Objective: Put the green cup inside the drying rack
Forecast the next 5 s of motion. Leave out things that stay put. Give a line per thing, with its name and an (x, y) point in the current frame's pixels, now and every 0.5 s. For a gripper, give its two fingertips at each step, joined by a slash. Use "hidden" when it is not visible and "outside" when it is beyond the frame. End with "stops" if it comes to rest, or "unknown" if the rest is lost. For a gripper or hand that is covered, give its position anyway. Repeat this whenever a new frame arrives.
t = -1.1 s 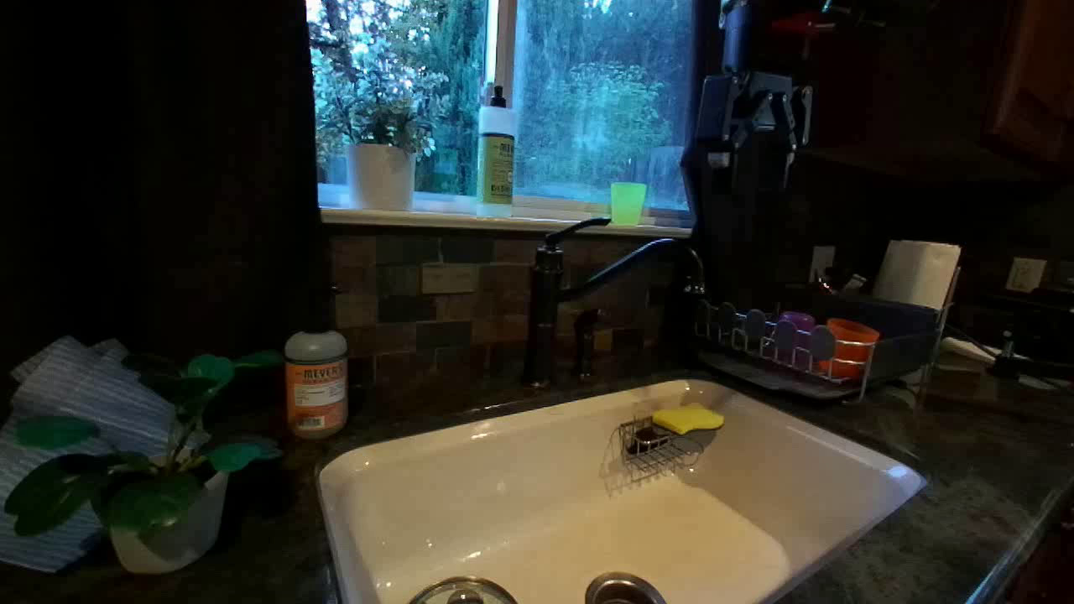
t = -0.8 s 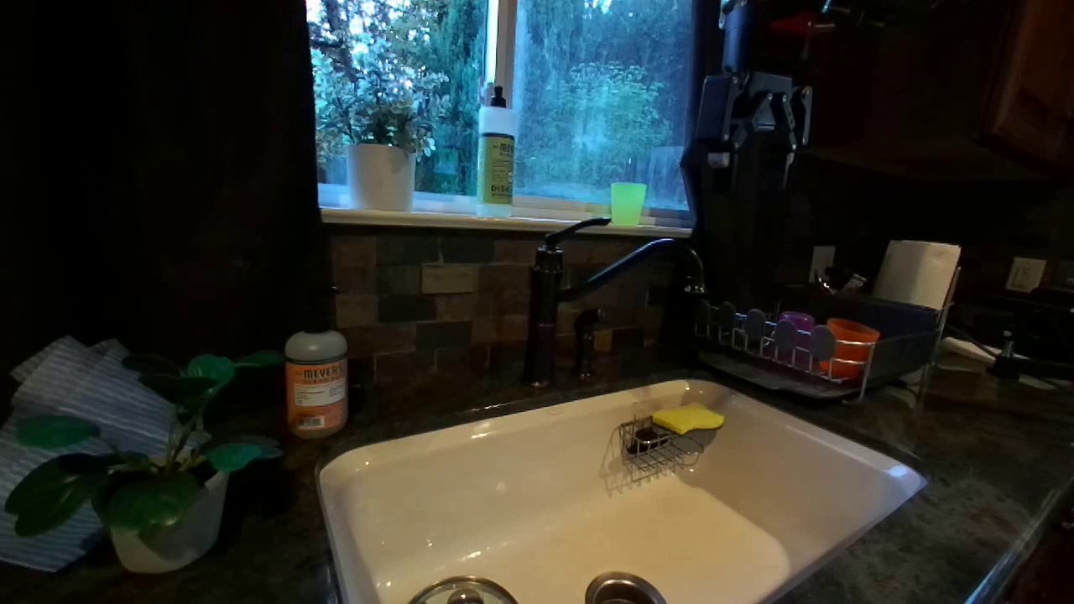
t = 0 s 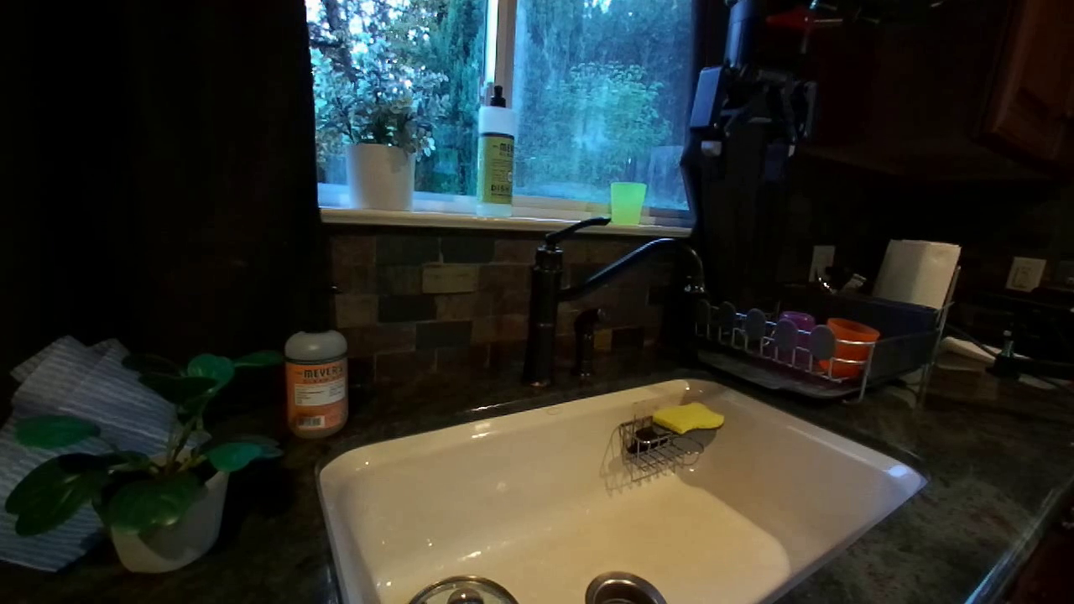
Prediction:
green cup: (628, 203) (628, 203) (628, 203) (628, 203) (628, 203) (628, 203) (628, 203) (628, 203) (628, 203) (631, 201) (649, 190)
black robot gripper: (737, 171)/(785, 176) (740, 152)/(796, 160) (744, 133)/(808, 144) (725, 118)/(782, 133) (702, 117)/(751, 136) (679, 132)/(725, 155) (646, 155)/(685, 180) (635, 169)/(671, 193) (632, 180)/(661, 200) (644, 184)/(653, 196) (668, 180)/(673, 185)

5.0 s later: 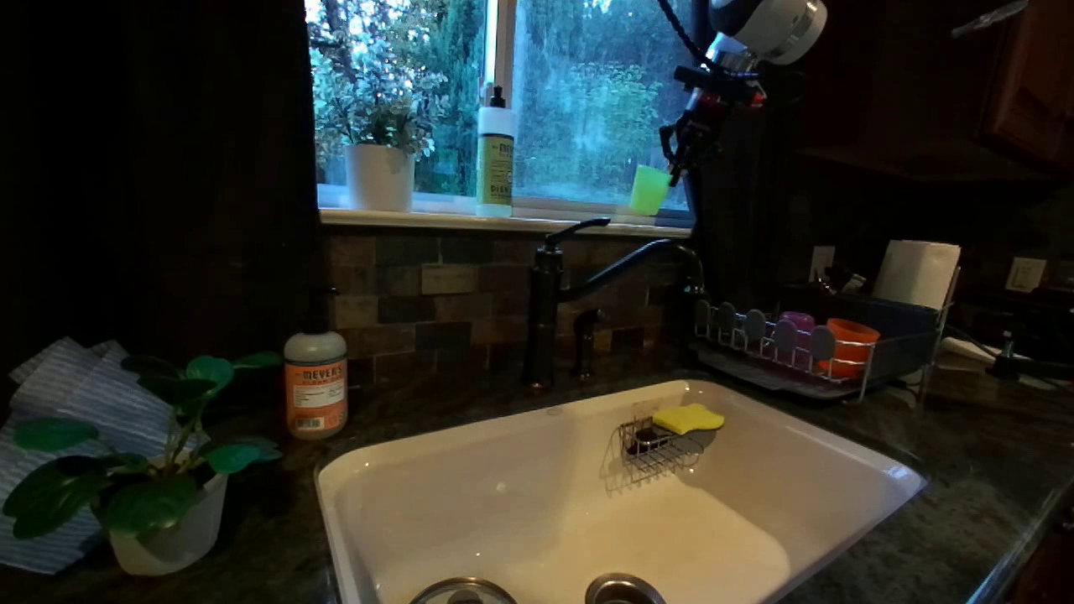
green cup: (649, 190) (706, 206) (763, 223) (827, 250) (841, 262) (861, 276) (865, 291) (864, 306) (870, 322) (874, 329) (880, 335)
black robot gripper: (668, 180)/(673, 185) (724, 193)/(730, 197) (780, 206)/(786, 210) (845, 234)/(852, 237) (858, 247)/(864, 251) (875, 258)/(882, 261) (878, 273)/(884, 276) (876, 289)/(882, 292) (880, 305)/(885, 308) (873, 310)/(893, 317) (869, 275)/(901, 282)

